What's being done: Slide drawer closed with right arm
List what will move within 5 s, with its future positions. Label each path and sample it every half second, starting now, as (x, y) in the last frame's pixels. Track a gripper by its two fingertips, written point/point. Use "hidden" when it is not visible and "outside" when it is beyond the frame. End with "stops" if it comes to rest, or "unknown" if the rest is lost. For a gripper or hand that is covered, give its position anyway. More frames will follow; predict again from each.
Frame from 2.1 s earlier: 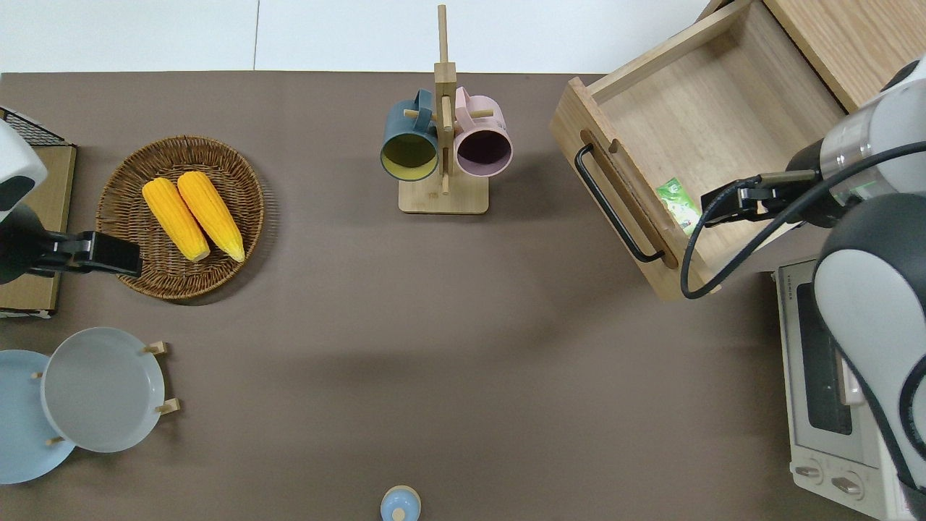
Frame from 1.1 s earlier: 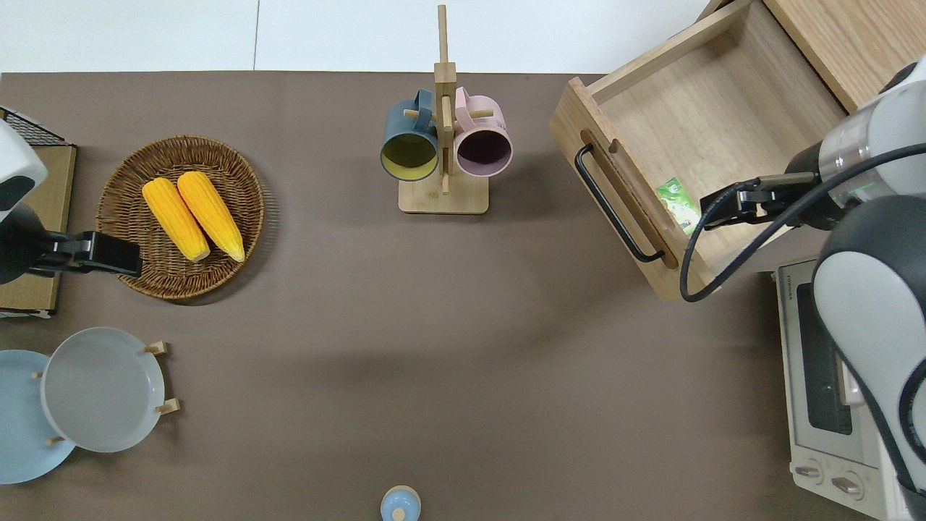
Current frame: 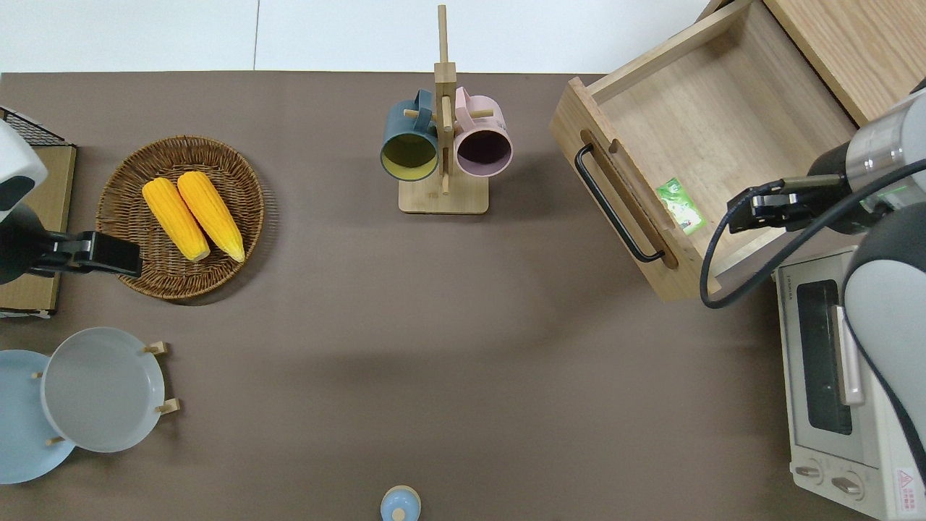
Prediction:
wooden drawer with black handle: (709, 148) (709, 148) (709, 148) (709, 148) (709, 148) (709, 148) (709, 148) (713, 146) (722, 139) (740, 125) (757, 112)
right gripper: (728, 204)/(732, 224) (758, 208)/(763, 229) (803, 227)/(806, 247) (650, 250)/(650, 269) (556, 239)/(563, 254) (566, 219)/(574, 233) (615, 190)/(624, 204) (638, 176)/(647, 190) (660, 164)/(668, 178) (695, 146)/(704, 160) (730, 128)/(739, 143)

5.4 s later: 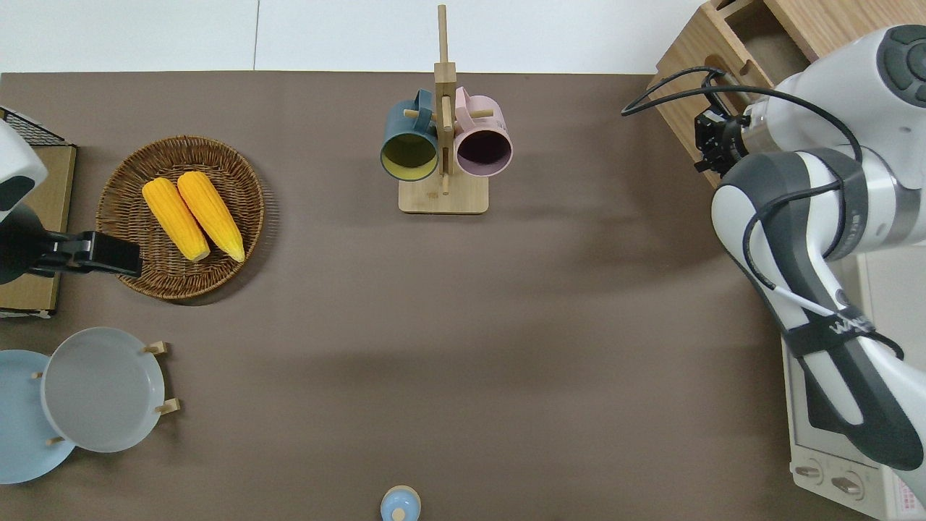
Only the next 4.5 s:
right gripper: (758, 114)/(767, 129) (774, 108)/(783, 123) (786, 104)/(794, 119) (787, 103)/(796, 118) (781, 107)/(790, 122) (750, 130)/(758, 144) (726, 167)/(734, 182) (712, 205)/(718, 222) (702, 216)/(706, 235) (689, 216)/(693, 235)

